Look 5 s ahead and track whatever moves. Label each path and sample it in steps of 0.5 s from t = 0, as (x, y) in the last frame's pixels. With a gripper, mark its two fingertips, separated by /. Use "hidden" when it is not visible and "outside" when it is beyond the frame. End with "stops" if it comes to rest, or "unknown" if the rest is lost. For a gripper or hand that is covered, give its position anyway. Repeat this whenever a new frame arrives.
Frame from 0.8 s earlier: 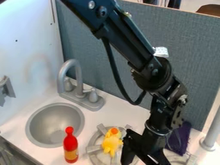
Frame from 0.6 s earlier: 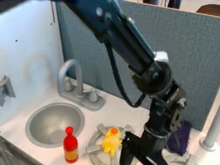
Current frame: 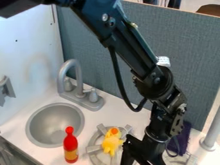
small red toy: hidden hidden hidden hidden (135, 164) hidden (143, 163) (167, 161) (176, 162) (185, 162) (187, 163)
black robot gripper: (124, 164)/(156, 164) (127, 164)/(153, 164) (129, 164)/(152, 164) (133, 164)/(154, 164) (137, 164)/(158, 164) (140, 164)/(154, 164) (143, 164)/(157, 164) (166, 164)/(179, 164) (174, 164)/(188, 164) (183, 164)/(197, 164) (185, 164)/(199, 164)

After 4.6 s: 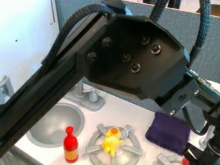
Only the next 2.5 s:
small red toy: (187, 163) (187, 163) (187, 163) (186, 164) hidden (182, 164)
black robot gripper: (185, 164)/(199, 164) (185, 164)/(199, 164) (184, 164)/(199, 164) (180, 164)/(203, 164) (169, 164)/(203, 164) (162, 163)/(197, 164)

